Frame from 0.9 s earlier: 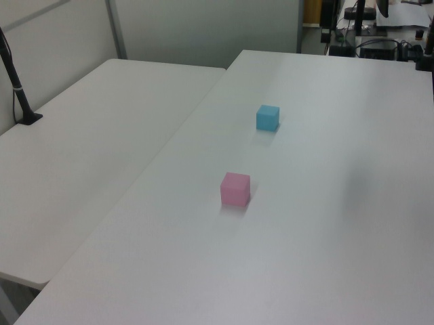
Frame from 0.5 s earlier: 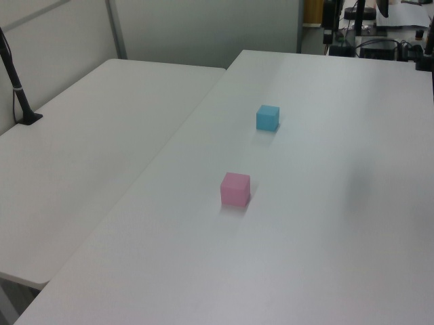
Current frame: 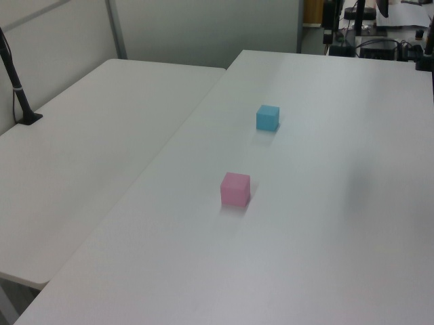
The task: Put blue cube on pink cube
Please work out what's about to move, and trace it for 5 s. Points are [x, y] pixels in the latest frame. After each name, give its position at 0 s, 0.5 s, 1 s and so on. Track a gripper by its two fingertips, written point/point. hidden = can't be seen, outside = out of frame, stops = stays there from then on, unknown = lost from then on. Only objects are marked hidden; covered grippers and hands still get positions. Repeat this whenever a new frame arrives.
blue cube: [268, 118] [268, 118] [268, 118] [268, 118] [268, 118] [268, 118] [268, 118] [268, 118] [267, 117] [268, 91] [271, 74]
gripper: [334, 32]/[328, 44] [334, 32]/[328, 44] [330, 39]/[323, 52] [306, 53]/[298, 66] [289, 77]/[282, 90] [287, 86]/[279, 101] [281, 103]/[273, 118] [278, 105]/[270, 120] [273, 114]/[267, 124] [274, 89]/[268, 98] [283, 59]/[277, 68]

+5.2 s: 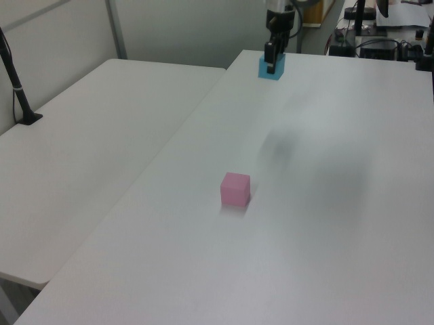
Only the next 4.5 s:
blue cube: [272, 66] [246, 108] [243, 133] [240, 151] [237, 167] [235, 169] stops
gripper: [278, 65]/[271, 73] [251, 106]/[245, 116] [250, 130]/[244, 142] [247, 149]/[242, 163] [243, 162]/[237, 175] [241, 164]/[234, 177] [241, 159]/[232, 179] [243, 144]/[233, 165] [290, 49]/[281, 66] [330, 35]/[321, 49]

